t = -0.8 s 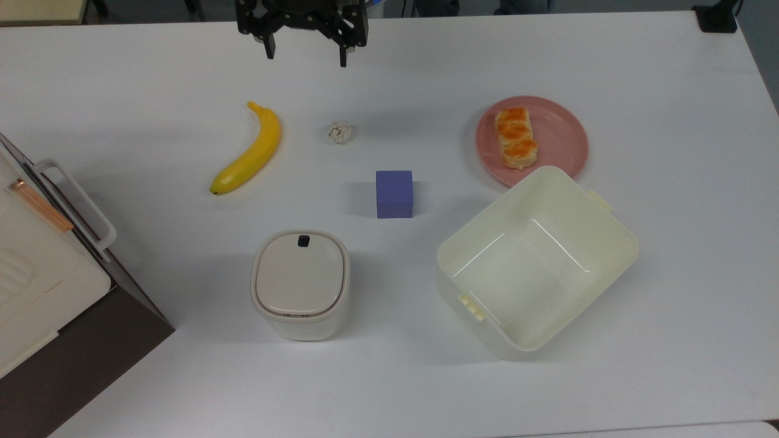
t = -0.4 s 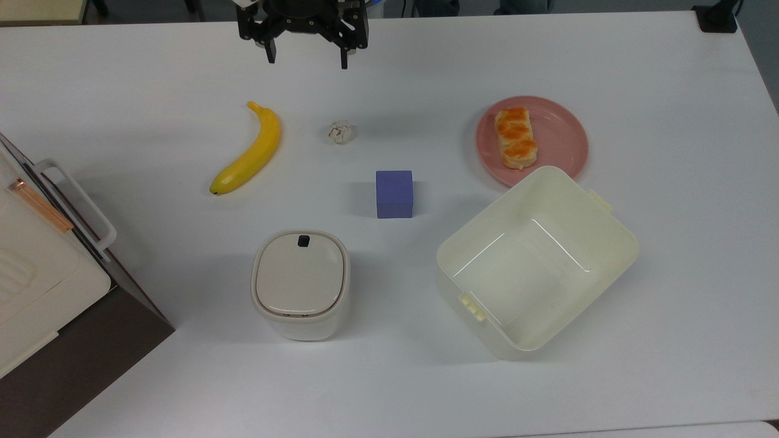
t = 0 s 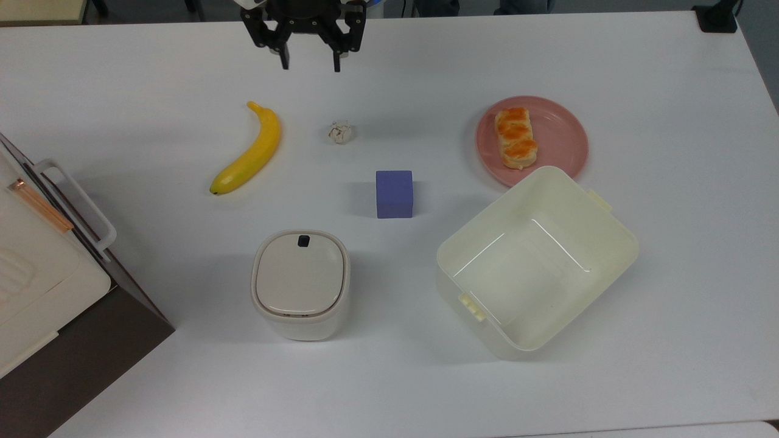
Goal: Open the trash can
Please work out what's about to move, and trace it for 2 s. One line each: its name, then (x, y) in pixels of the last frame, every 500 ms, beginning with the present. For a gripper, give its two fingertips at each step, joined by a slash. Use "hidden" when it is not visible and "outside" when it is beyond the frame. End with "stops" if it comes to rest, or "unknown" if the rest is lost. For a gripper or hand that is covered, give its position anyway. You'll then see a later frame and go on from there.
gripper: (286, 64)/(337, 66) (316, 94)/(317, 94) (311, 203)/(312, 203) (312, 259)/(313, 259) (304, 240)/(305, 240)

